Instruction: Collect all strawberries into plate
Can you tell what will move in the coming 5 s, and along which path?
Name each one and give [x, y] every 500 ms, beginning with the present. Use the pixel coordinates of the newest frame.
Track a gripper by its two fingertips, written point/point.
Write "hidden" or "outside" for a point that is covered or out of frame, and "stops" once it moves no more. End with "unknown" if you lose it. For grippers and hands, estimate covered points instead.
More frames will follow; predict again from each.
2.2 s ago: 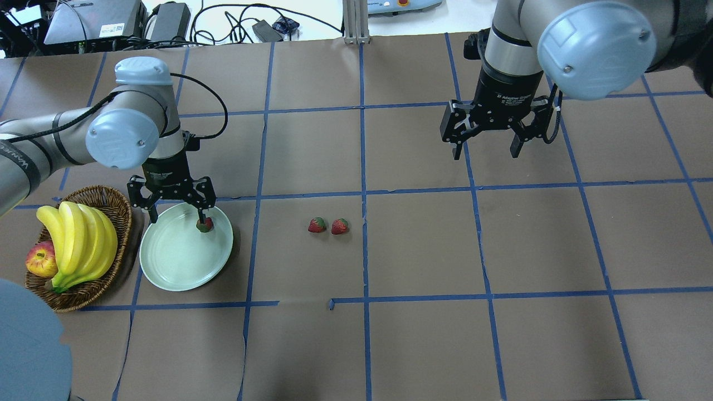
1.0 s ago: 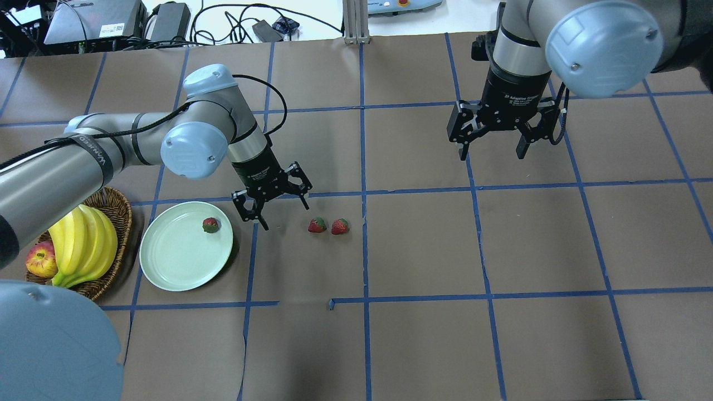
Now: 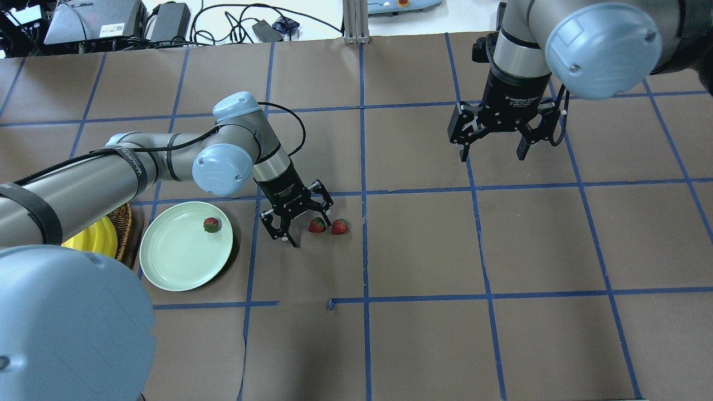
red strawberry: [316, 225] [306, 222] [286, 206] [223, 211] [175, 242] [167, 273] [172, 267] [177, 262] stops
robot's left gripper: [295, 244]/[327, 224] [299, 234]/[316, 226] [284, 212]/[299, 205] [216, 217]/[232, 215] [164, 236]/[188, 240] [167, 221]/[210, 224] [217, 205]/[257, 198] [271, 202]/[309, 190] [303, 217]/[339, 201] [319, 229]/[352, 214] [330, 230]/[347, 223]

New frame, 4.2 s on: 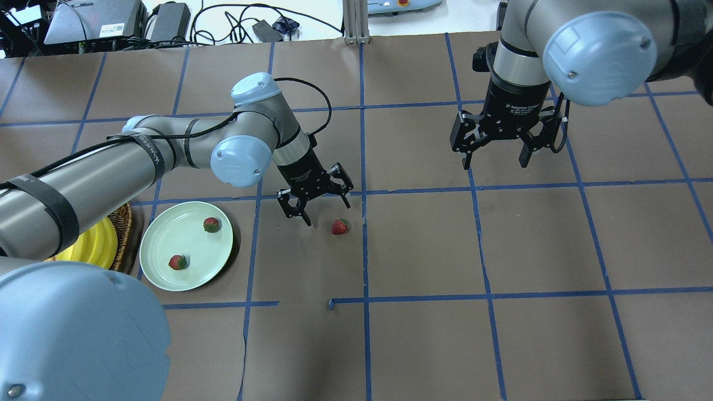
red strawberry: [340, 226] [339, 227] [338, 227] [319, 218] [273, 207] [221, 208] [201, 221] [187, 258] [186, 256] [191, 248] [190, 250]
robot's left gripper: [310, 222]/[346, 206] [324, 230]/[350, 219] [331, 229]/[346, 223] [318, 217]/[334, 211] [263, 206]/[279, 203] [212, 206]/[229, 206] [194, 220]/[211, 221] [179, 219]/[219, 223] [168, 174]/[211, 178] [168, 141]/[215, 147] [167, 141]/[220, 138]
robot's right gripper: [468, 166]/[520, 164] [467, 169]/[519, 167] [470, 168]/[522, 166] [481, 165]/[533, 163] [482, 164]/[535, 162] [485, 165]/[538, 162] [485, 165]/[538, 162] [484, 166]/[537, 163] [484, 164]/[537, 162] [484, 158]/[537, 157] [486, 148]/[540, 146]

